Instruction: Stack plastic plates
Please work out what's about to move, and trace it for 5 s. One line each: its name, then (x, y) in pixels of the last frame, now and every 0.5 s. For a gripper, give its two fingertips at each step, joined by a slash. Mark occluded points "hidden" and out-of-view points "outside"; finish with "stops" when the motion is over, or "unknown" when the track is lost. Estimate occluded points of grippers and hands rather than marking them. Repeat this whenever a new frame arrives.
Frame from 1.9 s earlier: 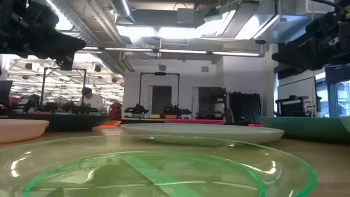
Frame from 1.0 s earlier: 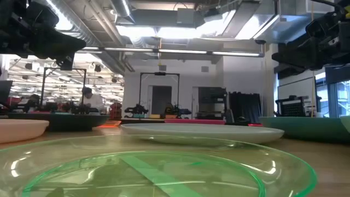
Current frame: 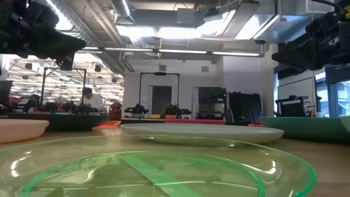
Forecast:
light green plate: (347, 124) (347, 124) (347, 124) (347, 124) (347, 124) (347, 124) (347, 124) (347, 124) (348, 123) (345, 121) (323, 79)
robot's left gripper: (84, 44)/(84, 44) (92, 30)/(92, 30) (91, 16)/(91, 16) outside outside outside outside stops
robot's right gripper: (273, 59)/(273, 59) (272, 53)/(272, 53) (270, 51)/(270, 51) (262, 41)/(262, 41) (265, 41)/(265, 41) (287, 31)/(286, 32) (338, 74)/(314, 85) outside/(335, 120) outside outside (310, 74)/(310, 74)

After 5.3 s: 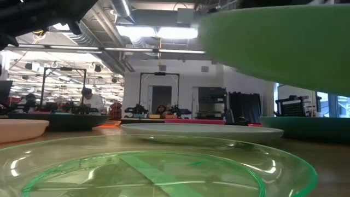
light green plate: (306, 48) (223, 88) (204, 107) (202, 119) (202, 120) (202, 120) (200, 120) (199, 120) (187, 120) (179, 120) (176, 120)
dark green plate: (317, 130) (317, 130) (317, 130) (317, 130) (317, 130) (317, 130) (317, 129) (316, 129) (313, 129) (304, 115) (273, 80)
pale grey plate: (202, 133) (202, 133) (202, 133) (202, 133) (202, 133) (202, 133) (202, 133) (201, 133) (190, 133) (187, 133) (186, 133)
robot's right gripper: (254, 58)/(254, 58) (211, 72)/(211, 72) (208, 105)/(208, 105) (205, 116)/(205, 116) (217, 84)/(217, 87) (267, 92)/(264, 92) (281, 114)/(277, 113) (284, 126)/(280, 125) (286, 124)/(285, 124) (276, 100)/(276, 100) (257, 81)/(257, 81)

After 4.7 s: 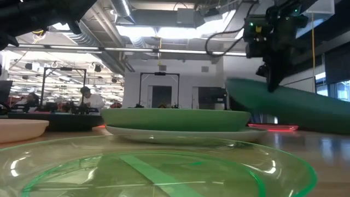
light green plate: (176, 120) (176, 120) (178, 120) (188, 120) stops
dark green plate: (298, 107) (251, 71) (193, 75) (180, 98) (184, 103) (187, 107) stops
robot's right gripper: (269, 90)/(269, 90) (237, 75)/(237, 75) (206, 82)/(206, 82) (201, 107)/(201, 107) (203, 100)/(205, 104) (220, 103)/(224, 103) (215, 119)/(220, 119) (217, 124)/(218, 124) (215, 121)/(216, 121) (216, 98)/(216, 98) (218, 82)/(218, 82)

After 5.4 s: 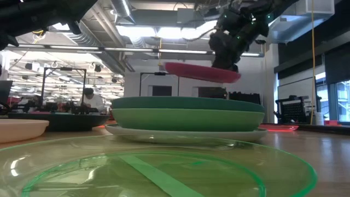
pink plate: (202, 73) (194, 85) (187, 95) hidden hidden hidden hidden hidden hidden hidden hidden
robot's left gripper: outside outside outside outside (112, 5)/(112, 5) (135, 40)/(135, 40) (124, 45)/(124, 45) (125, 53)/(126, 52) (99, 76)/(100, 74) (83, 107)/(83, 108) (78, 121)/(78, 123)
robot's right gripper: (209, 75)/(209, 75) (199, 77)/(199, 77) (189, 99)/(189, 99) (185, 110)/(186, 111) (191, 70)/(189, 74) (219, 26)/(216, 29) outside outside/(230, 3) (233, 5)/(228, 9) stops

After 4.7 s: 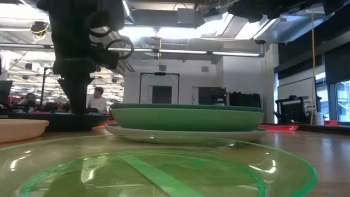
black plate: (59, 122) (59, 122) (67, 122) (98, 89) (152, 66) (175, 83) (173, 105) (175, 107) stops
robot's left gripper: (82, 113)/(82, 115) (77, 123)/(77, 126) (77, 123)/(77, 123) (102, 82)/(102, 82) (148, 38)/(148, 38) (158, 76)/(157, 76) (159, 77)/(154, 78) (107, 48)/(100, 44) (59, 95)/(53, 94) (40, 119)/(32, 119) (31, 130)/(25, 131)
robot's right gripper: (234, 7)/(229, 11) (233, 9)/(228, 12) (232, 11)/(227, 14) (229, 15)/(225, 18) stops

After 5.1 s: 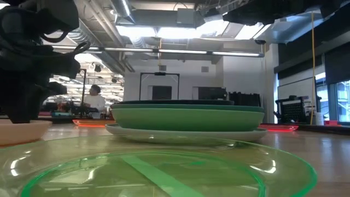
peach plate: (12, 132) (22, 121) (55, 34) (161, 44) (176, 72) hidden hidden hidden hidden hidden hidden
robot's left gripper: (29, 130)/(25, 131) (34, 114)/(34, 114) (90, 61)/(90, 60) (145, 52)/(145, 52) (154, 79)/(155, 78) (147, 73)/(148, 72) (121, 85)/(122, 88) (110, 102)/(109, 104) (98, 115)/(98, 118) (93, 123)/(93, 125) (96, 126)/(96, 126)

